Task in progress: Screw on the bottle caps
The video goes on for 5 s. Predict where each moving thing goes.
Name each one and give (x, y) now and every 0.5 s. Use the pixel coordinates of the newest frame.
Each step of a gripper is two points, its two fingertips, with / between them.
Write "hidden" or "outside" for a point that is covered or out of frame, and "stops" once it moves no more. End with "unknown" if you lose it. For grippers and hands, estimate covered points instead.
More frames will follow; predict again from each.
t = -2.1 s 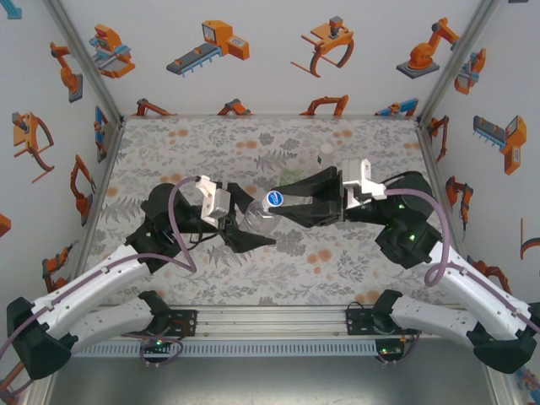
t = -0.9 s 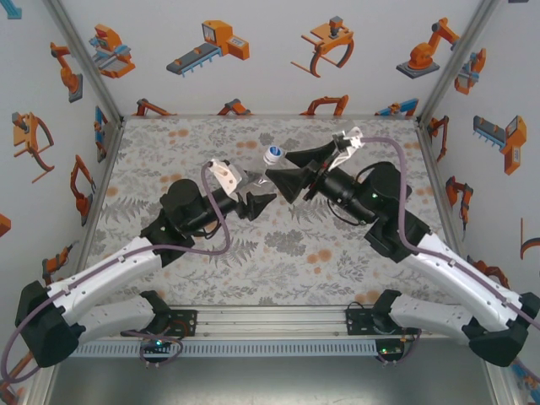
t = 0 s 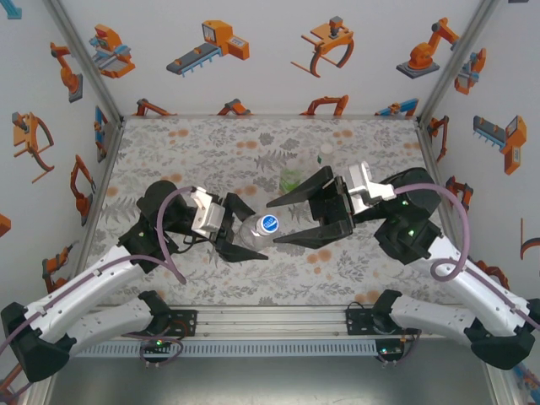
clear plastic bottle: (254, 232) (252, 235) (253, 224) (254, 197) (255, 181) (258, 202) (255, 228) (256, 232) (257, 223) (259, 192) (260, 168)
blue and white bottle cap: (268, 224) (268, 228) (268, 214) (268, 178) (268, 157) (273, 183) (270, 219) (270, 225) (272, 214) (269, 170) (267, 134)
robot's left gripper: (269, 227)/(262, 253) (269, 230)/(261, 256) (267, 216)/(264, 242) (258, 178)/(269, 197) (253, 169)/(267, 184) (266, 189)/(272, 212) (271, 227)/(263, 253) (273, 226)/(265, 252) (274, 221)/(267, 247) (266, 164)/(277, 185) (263, 147)/(279, 162)
robot's right gripper: (285, 230)/(278, 199) (280, 229)/(274, 210) (277, 214)/(274, 196) (270, 154)/(277, 145) (266, 150)/(281, 143) (284, 191)/(293, 161) (283, 231)/(276, 198) (283, 235)/(275, 209) (279, 224)/(275, 205) (263, 147)/(269, 134) (262, 125)/(276, 115)

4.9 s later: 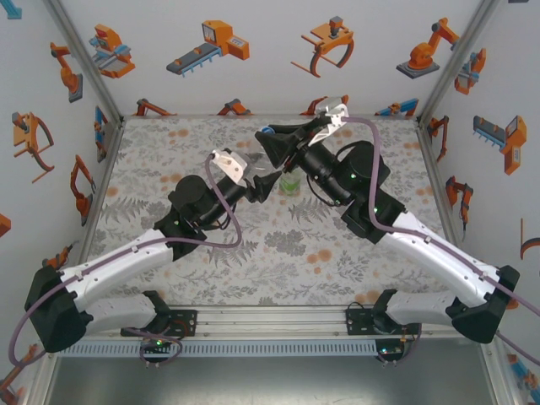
clear plastic bottle: (261, 167) (261, 181) (263, 213) (262, 228) (263, 214) (266, 184) (268, 173) (268, 184) (257, 221) (250, 249) (249, 251)
blue and white bottle cap: (267, 133) (269, 153) (275, 200) (273, 222) (270, 202) (268, 158) (271, 144) (279, 162) (277, 211) (272, 236) (272, 239)
robot's left gripper: (263, 148)/(279, 164) (263, 152)/(277, 170) (278, 211)/(275, 238) (280, 227)/(271, 253) (283, 210)/(279, 236) (282, 157)/(294, 176) (278, 154)/(293, 170) (286, 170)/(296, 192) (270, 228)/(267, 249) (260, 255)/(254, 272) (259, 259)/(252, 275)
robot's right gripper: (265, 121)/(275, 115) (268, 165)/(284, 139) (280, 227)/(280, 189) (278, 233)/(270, 210) (273, 211)/(272, 191) (265, 136)/(274, 126) (270, 132)/(281, 124) (278, 158)/(296, 136) (288, 214)/(294, 185) (271, 243)/(268, 217) (265, 244)/(263, 230)

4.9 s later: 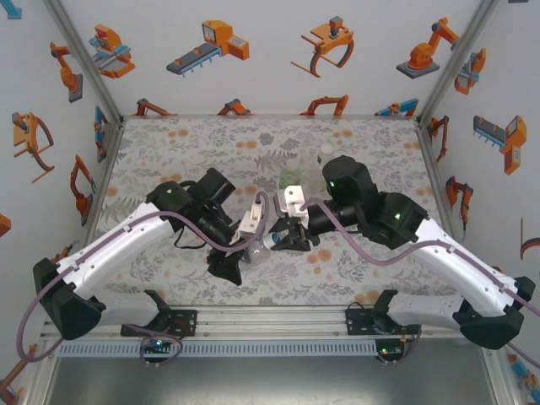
clear plastic bottle: (249, 252) (247, 241) (237, 219) (238, 221) (248, 238) (250, 246) (250, 246) (246, 241) (240, 231) (238, 228) (246, 238)
blue and white bottle cap: (272, 240) (271, 231) (261, 206) (262, 209) (272, 229) (275, 238) (276, 238) (271, 232) (264, 222) (262, 218) (270, 230)
robot's left gripper: (259, 258)/(252, 275) (254, 240)/(252, 260) (237, 212)/(243, 231) (238, 211)/(244, 230) (253, 237)/(253, 256) (255, 243)/(253, 263) (255, 243)/(253, 263) (252, 238)/(251, 258) (236, 223)/(240, 242) (237, 218)/(242, 238) (251, 234)/(251, 254)
robot's right gripper: (265, 244)/(263, 229) (263, 229)/(264, 216) (261, 195)/(268, 194) (262, 187)/(271, 186) (278, 224)/(279, 201) (274, 241)/(271, 221) (272, 240)/(270, 225) (268, 230)/(269, 220) (260, 203)/(264, 204) (258, 200)/(265, 204) (278, 224)/(282, 202)

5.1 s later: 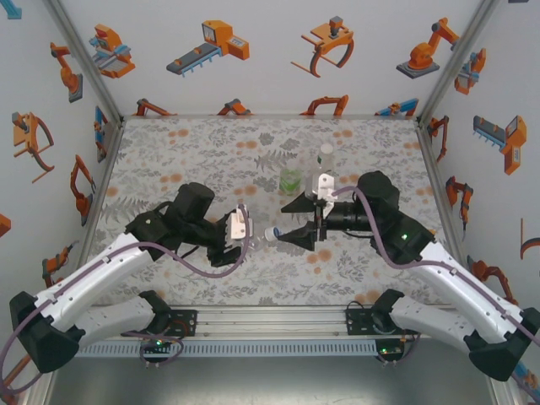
blue and white bottle cap: (273, 233) (273, 236) (273, 238) (271, 235) (265, 225) (267, 227) (269, 230) (270, 232) stops
robot's left gripper: (252, 236)/(252, 256) (253, 240)/(252, 259) (252, 241)/(251, 261) (250, 239)/(249, 258) (239, 233)/(242, 251) (243, 230)/(245, 249) (249, 233)/(250, 252) (252, 236)/(251, 256) stops
robot's right gripper: (277, 228)/(279, 204) (274, 242)/(271, 219) (269, 245)/(266, 229) (266, 234)/(266, 223) (260, 207)/(264, 208) (262, 203)/(269, 205) (276, 224)/(282, 208) (275, 240)/(274, 218) (269, 244)/(266, 225) (264, 242)/(261, 225) (263, 239)/(261, 226)

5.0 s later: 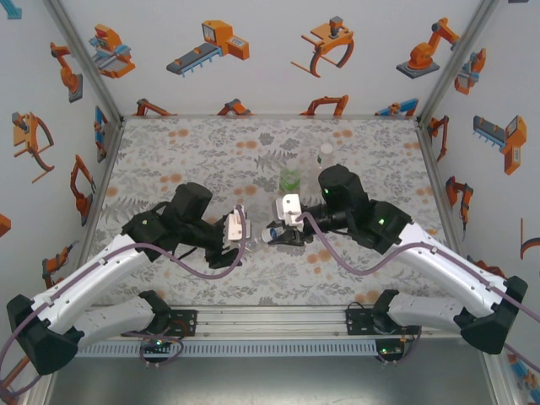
clear plastic bottle: (246, 244) (240, 230) (230, 222) (229, 220) (228, 219) (227, 218) (241, 206) (255, 194) (266, 184) stops
blue and white bottle cap: (269, 235) (264, 220) (254, 209) (252, 207) (251, 205) (249, 203) (254, 191) (260, 179) (264, 169) stops
robot's left gripper: (251, 238)/(250, 258) (244, 221)/(247, 241) (233, 210)/(239, 230) (232, 205)/(240, 224) (231, 204)/(239, 224) (231, 204)/(239, 223) (227, 198)/(240, 226) stops
robot's right gripper: (263, 239)/(261, 226) (256, 212)/(260, 203) (250, 185)/(257, 184) (249, 184)/(264, 180) (245, 187)/(256, 187) (246, 185)/(253, 185) (258, 178)/(268, 177) (258, 165)/(268, 162) (257, 162)/(266, 158) (254, 159)/(267, 154) (266, 151)/(283, 144)

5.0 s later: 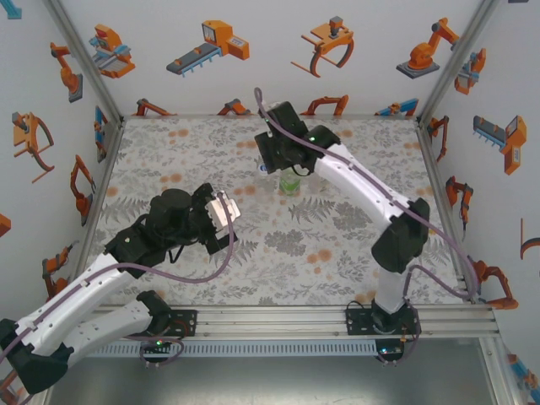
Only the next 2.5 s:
robot's left gripper: (226, 196)/(241, 227) (214, 192)/(238, 215) (180, 193)/(209, 204) (165, 192)/(194, 196) (160, 192)/(187, 192) (158, 190)/(186, 189)
robot's right gripper: (265, 151)/(282, 145) (318, 176)/(350, 167) (360, 199)/(391, 197) (372, 193)/(402, 199) (371, 192)/(400, 198) (369, 187)/(398, 192)

